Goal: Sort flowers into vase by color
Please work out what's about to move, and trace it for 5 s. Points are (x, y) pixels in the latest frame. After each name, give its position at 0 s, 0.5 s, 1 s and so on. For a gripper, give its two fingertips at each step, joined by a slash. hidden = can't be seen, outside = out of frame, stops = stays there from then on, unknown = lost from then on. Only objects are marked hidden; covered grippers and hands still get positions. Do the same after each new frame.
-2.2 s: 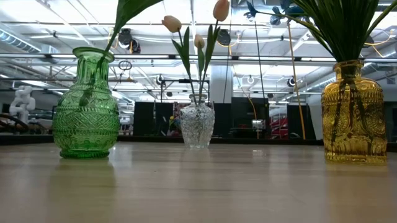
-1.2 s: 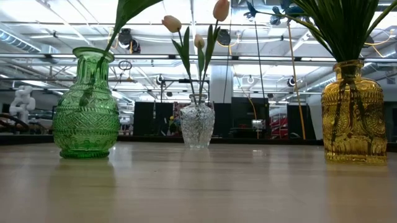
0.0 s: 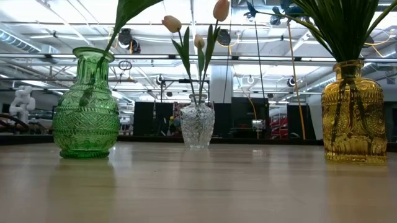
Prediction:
flower with green leafy stem: hidden hidden hidden (87, 10) (86, 19) (87, 28) (91, 32) (93, 34) (89, 33) (84, 32) (79, 31)
robot's left gripper: outside outside outside outside outside outside outside outside outside (92, 5)/outside outside

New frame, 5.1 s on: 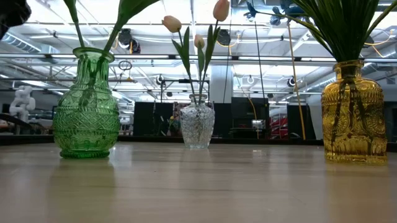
robot's left gripper: outside outside outside outside outside outside (121, 13)/(121, 13) (118, 23)/(118, 23) (117, 21)/(117, 21) (117, 22)/(117, 22) (116, 34)/(116, 34)
robot's right gripper: outside outside outside outside outside (336, 16)/(336, 16) (333, 37)/(333, 37) (329, 47)/(329, 47) (320, 50)/(320, 50) (310, 60)/(310, 60) (311, 62)/(311, 62)

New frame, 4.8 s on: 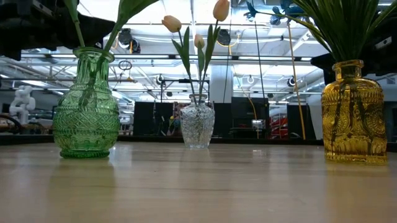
robot's left gripper: (117, 25)/(117, 24) (117, 35)/(117, 35) (112, 43)/(112, 43) (110, 50)/(110, 49) (101, 48)/(101, 48) (97, 52)/(97, 52) (101, 56)/(101, 56) stops

